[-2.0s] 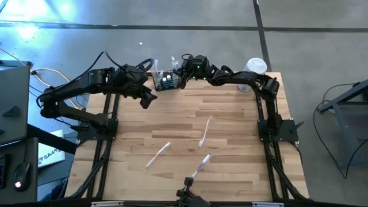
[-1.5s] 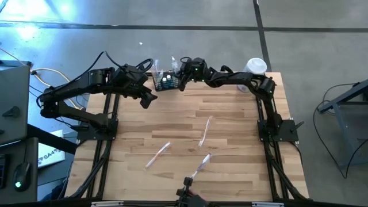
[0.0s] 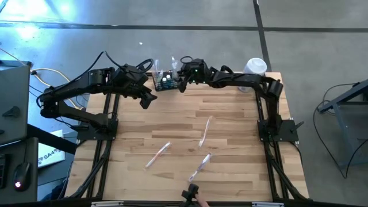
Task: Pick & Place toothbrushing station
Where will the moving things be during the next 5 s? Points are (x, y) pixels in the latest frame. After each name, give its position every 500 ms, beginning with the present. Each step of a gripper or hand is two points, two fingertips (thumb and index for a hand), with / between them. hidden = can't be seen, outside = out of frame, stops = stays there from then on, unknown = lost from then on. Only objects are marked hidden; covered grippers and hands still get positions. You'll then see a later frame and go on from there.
robot's left gripper: (151, 91)/(157, 97) (147, 97)/(152, 104) (139, 115)/(142, 123) (145, 119)/(147, 126) (146, 118)/(146, 126) (145, 122)/(146, 129) (156, 132)/(158, 140) (157, 143)/(162, 150) (158, 149)/(164, 155) (155, 148)/(161, 154) (153, 150)/(157, 154)
robot's right gripper: (173, 79)/(177, 73) (185, 78)/(190, 72) (204, 93)/(208, 87) (213, 109)/(217, 103) (216, 115)/(222, 110) (216, 125)/(221, 119) (221, 137)/(225, 128) (224, 141)/(226, 132) (228, 149)/(229, 140) stops

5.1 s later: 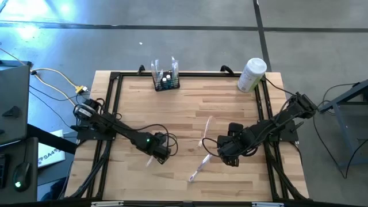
wrapped orange toothbrush: (158, 154) (156, 156) (162, 145) (163, 126) (158, 98) (161, 79) (160, 73) (155, 69) (156, 69) (158, 71) (158, 72)
robot's left gripper: (154, 150)/(156, 153) (157, 154)/(157, 154) (165, 143)/(165, 143) (165, 125)/(165, 125) (160, 99)/(160, 99) (164, 80)/(164, 80) (161, 70)/(161, 70) (153, 65)/(153, 65) (155, 65)/(155, 65) (157, 69)/(157, 69) (156, 75)/(156, 75)
robot's right gripper: (228, 150)/(229, 140) (227, 150)/(229, 141) (229, 150)/(230, 140) (228, 148)/(229, 138) (227, 145)/(229, 136) (225, 134)/(228, 126) (225, 130)/(230, 123) (223, 127)/(228, 120) (220, 124)/(225, 118) stops

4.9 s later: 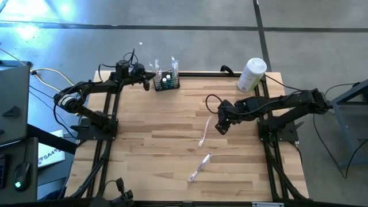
robot's left gripper: (156, 75)/(156, 75) (155, 76)/(155, 76) (155, 76)/(156, 77) (153, 75)/(156, 77) (151, 69)/(154, 72) (156, 82)/(156, 86) (160, 103)/(159, 108) (161, 116)/(161, 122) (163, 121)/(164, 127) stops
robot's right gripper: (220, 123)/(225, 117) (219, 122)/(224, 116) (218, 122)/(223, 116) (216, 122)/(222, 116) (218, 122)/(220, 114) (218, 119)/(217, 111) (211, 122)/(207, 114) (212, 129)/(207, 123) (207, 136)/(201, 131) (208, 137)/(205, 133) (208, 134)/(208, 134)

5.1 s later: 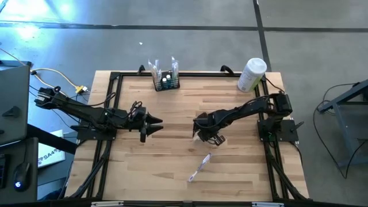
wrapped pale pink toothbrush: (204, 129) (211, 114) (203, 100) (201, 96) (200, 96) (200, 96) (199, 97) (193, 99) (186, 101) (179, 117) (183, 109)
robot's left gripper: (163, 122)/(163, 128) (162, 112)/(164, 119) (161, 99)/(163, 106) (171, 100)/(173, 107) (187, 87)/(189, 95) (201, 91)/(202, 99) (201, 93)/(201, 95) (201, 96)/(201, 96) (190, 98)/(190, 98) (182, 115)/(182, 115) (187, 105)/(187, 105)
robot's right gripper: (208, 132)/(207, 132) (205, 117)/(205, 117) (202, 101)/(202, 100) (198, 98)/(198, 98) (198, 97)/(198, 97) (198, 98)/(198, 98) (199, 99)/(199, 99) (198, 100)/(199, 97) (200, 102)/(202, 94) (198, 103)/(199, 96) (196, 104)/(196, 96)

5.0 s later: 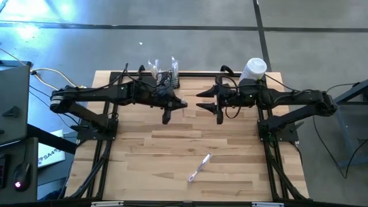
wrapped pale pink toothbrush: (183, 109) (185, 109) (187, 109) (187, 110) (187, 110) (187, 110) (187, 111) (191, 102) (195, 91) (192, 79) (179, 68)
robot's left gripper: (187, 105)/(187, 105) (189, 105)/(189, 106) (191, 105)/(191, 106) (192, 105)/(192, 106) (192, 105)/(192, 106) (191, 106)/(192, 106) (191, 106)/(191, 107) (191, 105)/(191, 110) (179, 95)/(181, 103) (156, 90)/(159, 98) (142, 87)/(144, 95)
robot's right gripper: (196, 104)/(196, 96) (191, 105)/(191, 97) (187, 107)/(187, 99) (184, 106)/(185, 99) (184, 107)/(184, 101) (184, 105)/(184, 103) (184, 105)/(184, 104) (186, 103)/(186, 103) (195, 94)/(195, 93) (192, 70)/(192, 70) (179, 60)/(179, 60)

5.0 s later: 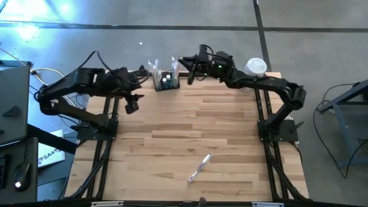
wrapped pale pink toothbrush: (179, 68) (178, 63) (175, 68) (174, 68) (173, 71) stops
hand on the right: outside (199, 206)/(202, 202) (192, 206)/(194, 201) (190, 205)/(193, 196) (189, 204)/(191, 195) (189, 204)/(191, 194) (189, 204)/(191, 194) (190, 204)/(192, 194) (191, 204)/(193, 194) (193, 202)/(195, 191) outside
robot's left gripper: (142, 87)/(144, 95) (146, 93)/(148, 100) (152, 84)/(155, 91) (153, 87)/(155, 94) (153, 88)/(156, 94) (154, 87)/(156, 94) (154, 87)/(156, 94) (156, 89)/(158, 95) stops
robot's right gripper: (179, 60)/(179, 60) (179, 53)/(179, 52) (175, 59)/(175, 59) (174, 58)/(174, 58) (173, 62)/(173, 62) (172, 68)/(173, 67) (173, 68)/(173, 68) (174, 71)/(174, 71) (174, 74)/(174, 73) (175, 76)/(177, 72) (182, 76)/(186, 71)

